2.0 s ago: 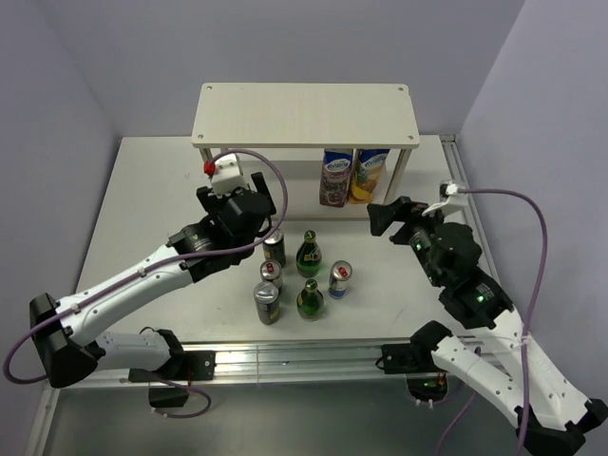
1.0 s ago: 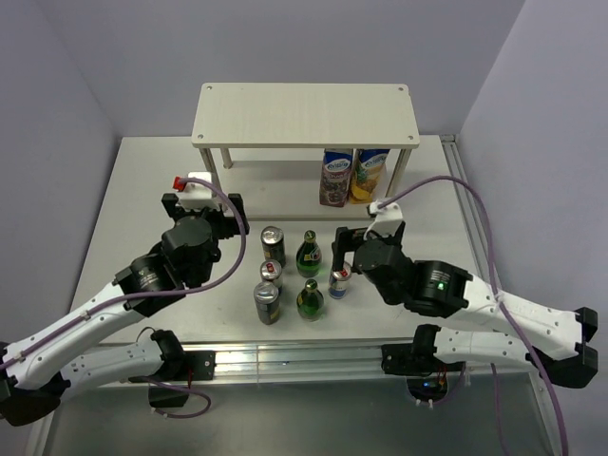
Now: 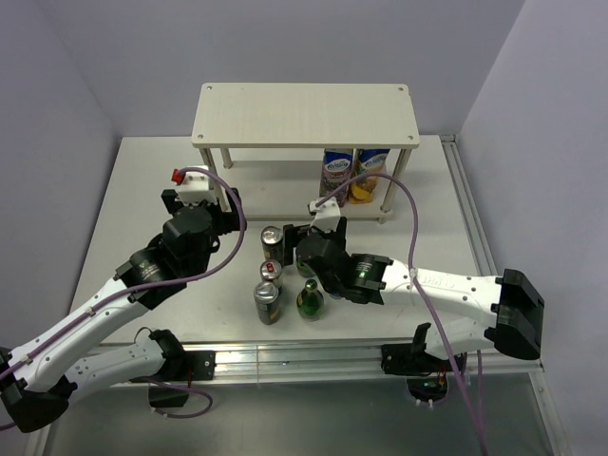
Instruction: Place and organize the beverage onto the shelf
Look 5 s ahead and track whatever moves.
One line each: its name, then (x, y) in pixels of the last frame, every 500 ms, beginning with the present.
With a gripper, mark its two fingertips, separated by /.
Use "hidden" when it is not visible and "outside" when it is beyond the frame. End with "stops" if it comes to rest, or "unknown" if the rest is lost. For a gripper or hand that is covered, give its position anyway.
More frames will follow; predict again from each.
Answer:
green glass bottle: (309, 255) (309, 255) (307, 255) hidden (322, 193) (341, 164) (374, 120) (385, 103) (385, 97) stops
robot's right gripper: (287, 240)/(321, 235) (298, 240)/(326, 238) (302, 237)/(316, 236) (305, 236)/(318, 235) (310, 204)/(323, 202) (347, 116)/(363, 117) (381, 77)/(397, 78) (389, 64)/(404, 66) (392, 53)/(406, 55) (387, 49)/(402, 52) (363, 76)/(405, 81)

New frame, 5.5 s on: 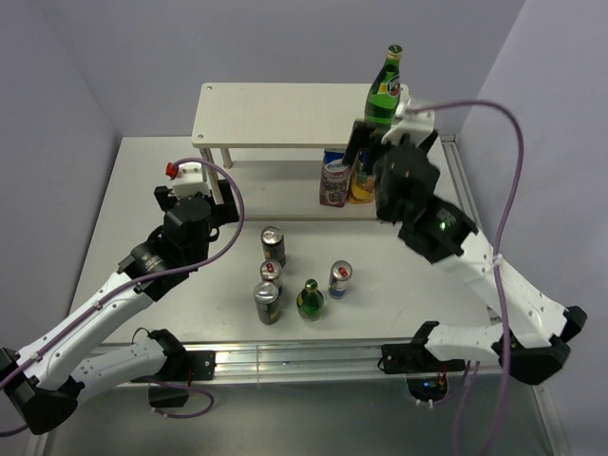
green glass bottle: (310, 300) (310, 300) (310, 300) (310, 300) (309, 290) (313, 240) (344, 131) (353, 103) (349, 97) (346, 93) (346, 93)
robot's right gripper: (354, 132)/(398, 137) (300, 281)/(333, 265) (296, 291)/(329, 277) (299, 286)/(325, 277) (306, 280)/(318, 276) (312, 208)/(325, 205) (343, 81)/(359, 81) (351, 58)/(365, 58) (344, 53)/(358, 53) (331, 55)/(359, 55) (321, 97)/(361, 94)

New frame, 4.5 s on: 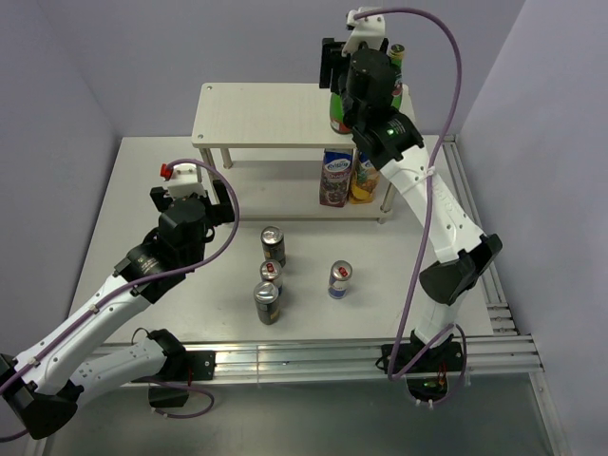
blue and silver Red Bull can: (339, 279) (339, 279) hidden hidden hidden hidden hidden (287, 159) (279, 106) stops
robot's right gripper: (328, 58)/(360, 58) (321, 99)/(361, 97) (334, 161)/(375, 162) (330, 259)/(365, 259) (328, 275)/(361, 277) (330, 273)/(350, 274) (303, 236)/(326, 235) (274, 126)/(303, 123) (267, 106)/(293, 102) (268, 102)/(293, 98) (261, 97)/(292, 92)

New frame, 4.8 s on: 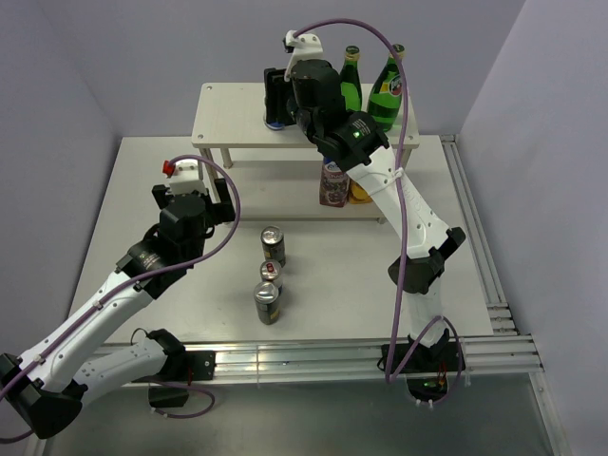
blue and silver Red Bull can: (276, 99) (276, 117) (268, 126) (266, 131) (270, 136) (271, 114) (269, 107) (277, 104) (284, 102) (280, 100) (278, 100)
robot's left gripper: (187, 197)/(226, 193) (187, 197)/(225, 193) (186, 197)/(225, 192) (185, 197)/(224, 192) (185, 196)/(223, 192) (184, 196)/(223, 192) (182, 196)/(221, 191) (180, 196)/(219, 190) (177, 195)/(216, 188) (173, 195)/(212, 187) (171, 194)/(210, 186)
robot's right gripper: (265, 101)/(291, 96) (262, 92)/(289, 89) (251, 105)/(289, 101) (249, 131)/(275, 127) (250, 133)/(274, 129) (252, 107)/(277, 102) (252, 105)/(277, 98) (255, 95)/(281, 91) (269, 93)/(294, 91) (259, 99)/(294, 94) (258, 104)/(297, 98)

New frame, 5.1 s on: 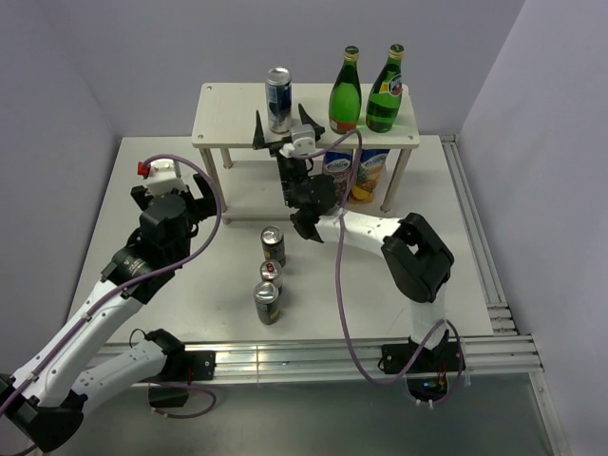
black and yellow can: (273, 246) (273, 246) (273, 246) (273, 246) (273, 246) hidden hidden (275, 201) hidden (281, 189) (276, 190)
robot's left gripper: (170, 194)/(209, 186) (167, 194)/(206, 185) (166, 194)/(205, 185) (182, 195)/(220, 190) stops
robot's right gripper: (257, 112)/(296, 105) (260, 161)/(299, 154) (260, 236)/(300, 225) (253, 239)/(287, 232) (255, 245)/(288, 239) (263, 235)/(286, 232) (266, 233)/(289, 229) (266, 184)/(291, 183) (278, 163)/(300, 164) (274, 175)/(296, 176) (267, 180)/(290, 180)

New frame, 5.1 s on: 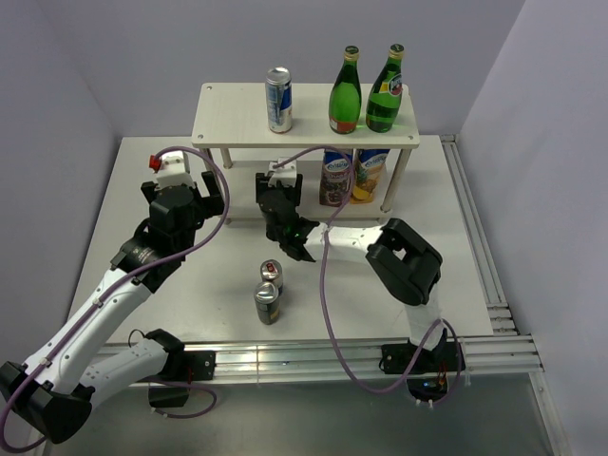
robot's right gripper: (266, 178)/(288, 179) (259, 175)/(290, 176) (263, 181)/(295, 182) (264, 185)/(297, 184) (266, 192)/(299, 190) (271, 198)/(304, 197) (271, 243)/(308, 240) (254, 332)/(287, 314) (250, 324)/(283, 310) (256, 309)/(276, 302) (256, 314)/(277, 305)

